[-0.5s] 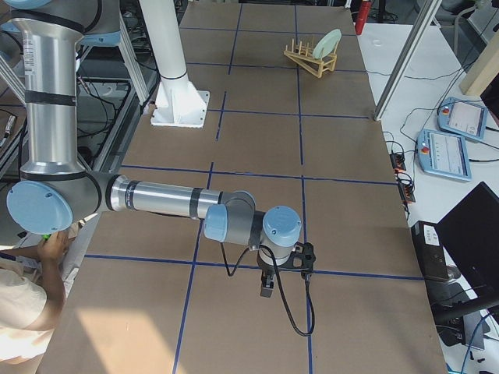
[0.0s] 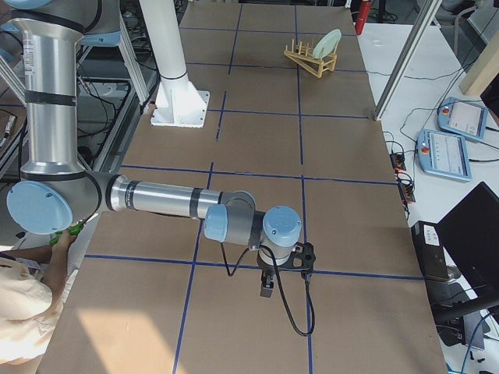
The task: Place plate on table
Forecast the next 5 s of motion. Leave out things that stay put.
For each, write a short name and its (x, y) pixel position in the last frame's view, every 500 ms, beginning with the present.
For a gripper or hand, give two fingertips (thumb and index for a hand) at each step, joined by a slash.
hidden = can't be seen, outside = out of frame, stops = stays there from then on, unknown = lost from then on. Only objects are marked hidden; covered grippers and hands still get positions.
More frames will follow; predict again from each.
pale green plate: (327, 44) (327, 44) (327, 44) (327, 43) (328, 40) (330, 38) (328, 37) (319, 42) (303, 55) (280, 75) (268, 82)
right gripper: outside outside outside (319, 15)/(325, 12) (326, 18)/(331, 16) (334, 20)/(338, 19) (338, 24)/(341, 23) (331, 31)/(333, 29) (316, 50)/(317, 47) (291, 79)/(292, 76) (276, 92)/(278, 89)
person's hand: (66, 231)/(77, 228) (67, 230)/(78, 226) (68, 230)/(79, 225) (69, 229)/(79, 224) (69, 229)/(79, 224) (69, 230)/(79, 224) (69, 230)/(79, 224) (69, 230)/(79, 224) (69, 230)/(79, 224) (70, 227)/(81, 223) (74, 224)/(84, 219)

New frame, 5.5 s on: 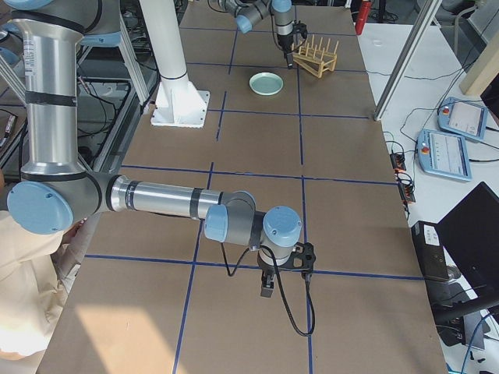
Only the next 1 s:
right gripper: (289, 69)/(292, 65) (302, 44)/(303, 41) outside

